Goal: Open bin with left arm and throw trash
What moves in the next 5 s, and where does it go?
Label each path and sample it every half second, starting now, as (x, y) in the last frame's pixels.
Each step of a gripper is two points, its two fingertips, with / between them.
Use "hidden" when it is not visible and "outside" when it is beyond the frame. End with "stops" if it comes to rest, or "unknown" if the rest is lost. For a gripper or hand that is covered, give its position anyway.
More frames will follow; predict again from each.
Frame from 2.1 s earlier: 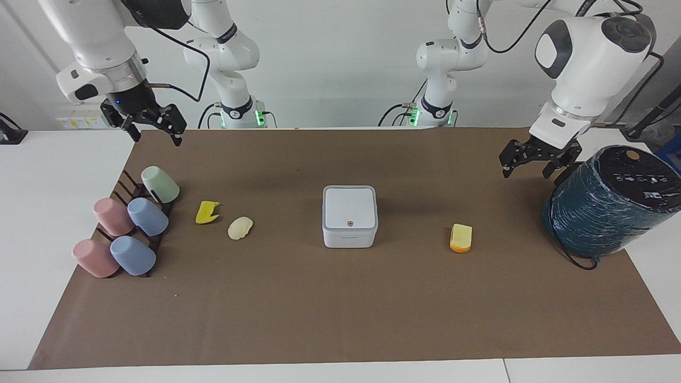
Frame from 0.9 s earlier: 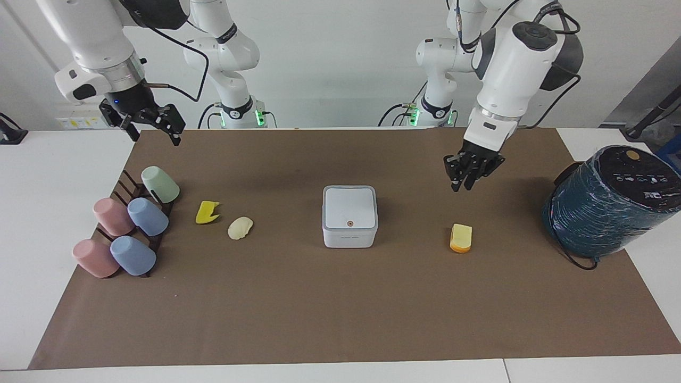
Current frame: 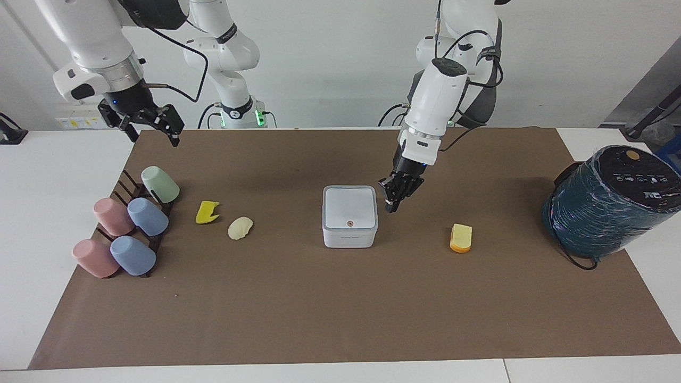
cream dumpling-shaped scrap: (240, 228) (240, 228) (240, 228) (240, 228) (240, 228) (240, 228) (240, 228) (240, 228) (239, 228) (251, 224) (291, 218)
robot's left gripper: (389, 212)/(393, 211) (374, 214)/(374, 214) (354, 222)/(354, 222) (348, 220)/(348, 220) (360, 215)/(360, 215) (407, 216)/(408, 216) (443, 225)/(460, 220) (455, 231)/(483, 228) (450, 239)/(479, 238) (447, 238)/(475, 239) (452, 239)/(466, 239)
robot's right gripper: (137, 139)/(175, 144) (137, 143)/(175, 147) (137, 145)/(176, 149) (138, 147)/(177, 151) (139, 151)/(178, 155) (160, 172)/(198, 173) (205, 214)/(239, 215) (224, 230)/(253, 230) (232, 230)/(250, 230) (243, 227)/(250, 228) (301, 210)/(306, 211)

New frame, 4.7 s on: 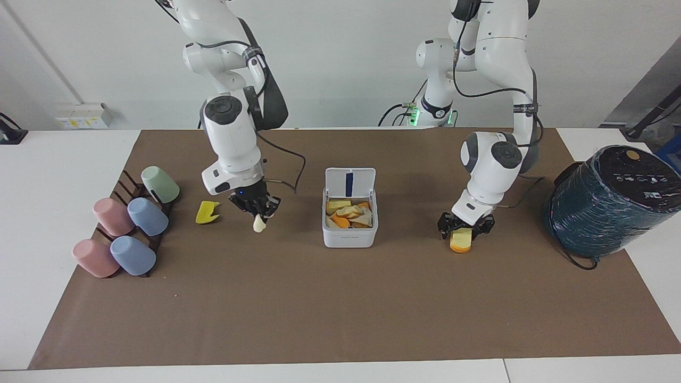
cream dumpling-shaped scrap: (260, 221) (311, 216) (354, 213) (350, 221) stops
yellow peel scrap: (206, 212) (206, 212) (206, 212) (206, 212) (206, 212) (206, 212) (206, 212) (205, 212) (204, 211) (206, 209) (226, 203)
yellow-orange bread piece: (461, 238) (464, 240) (467, 241) (473, 235) (470, 234) (455, 232) (444, 228) (448, 222) (452, 215) (454, 210) (455, 210)
robot's left gripper: (445, 237)/(473, 238) (456, 240)/(461, 240) (465, 238)/(468, 238) (470, 230)/(474, 231) (460, 229)/(463, 229) (437, 227)/(441, 227) (441, 224)/(444, 224) (445, 215)/(448, 214) (449, 205)/(453, 205) stops
robot's right gripper: (256, 222)/(261, 223) (323, 206)/(327, 207) (351, 212)/(357, 214) (341, 209)/(363, 215) (297, 208)/(327, 216) (217, 215)/(250, 218) (188, 219)/(218, 216) (191, 219)/(217, 215) (204, 217)/(208, 217) (203, 214)/(204, 214) (229, 205)/(230, 205)

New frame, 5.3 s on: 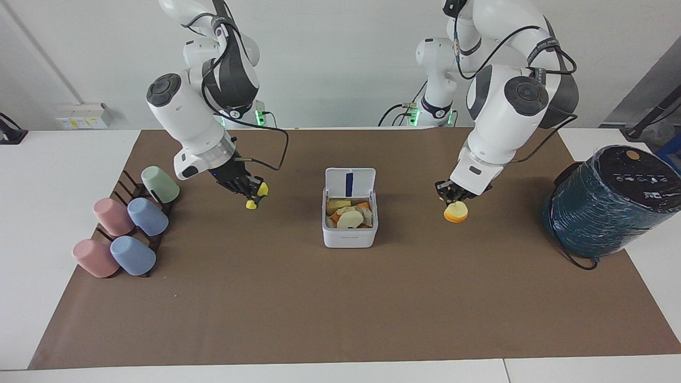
yellow peel scrap: (256, 197) (333, 207) (350, 213) stops
yellow-orange bread piece: (455, 210) (455, 210) (447, 213) (426, 220) (383, 216) (363, 212) (371, 207) (363, 206) (352, 213) stops
robot's left gripper: (450, 205)/(454, 205) (450, 205)/(453, 205) (448, 206)/(452, 206) (417, 219)/(421, 218) (377, 214)/(380, 214) (356, 212)/(364, 211) (346, 210)/(374, 206) (337, 205)/(366, 203) (335, 204)/(364, 202) (356, 205)/(386, 200) (427, 201)/(459, 194)
robot's right gripper: (272, 203)/(272, 203) (340, 211)/(342, 212) (339, 210)/(356, 215) (310, 207)/(337, 212) (221, 196)/(257, 201) (177, 155)/(215, 162) (136, 139)/(175, 145) (128, 141)/(166, 146) (134, 141)/(172, 146) (141, 139)/(179, 143) (146, 139)/(185, 143)

